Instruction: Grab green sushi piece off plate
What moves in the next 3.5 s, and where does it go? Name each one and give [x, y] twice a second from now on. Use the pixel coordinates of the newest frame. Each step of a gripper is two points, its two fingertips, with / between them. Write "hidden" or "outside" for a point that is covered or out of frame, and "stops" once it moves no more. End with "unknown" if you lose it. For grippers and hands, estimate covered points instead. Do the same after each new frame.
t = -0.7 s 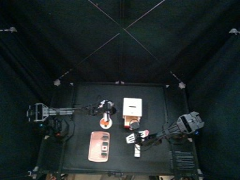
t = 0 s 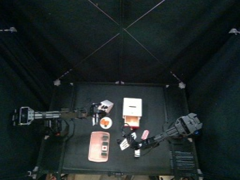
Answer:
robot's left gripper: [110, 113]/[110, 118] [105, 114]/[105, 119] stops
robot's right gripper: [117, 141]/[123, 136] [109, 140]/[115, 134] [105, 140]/[110, 133] [103, 140]/[108, 134] stops

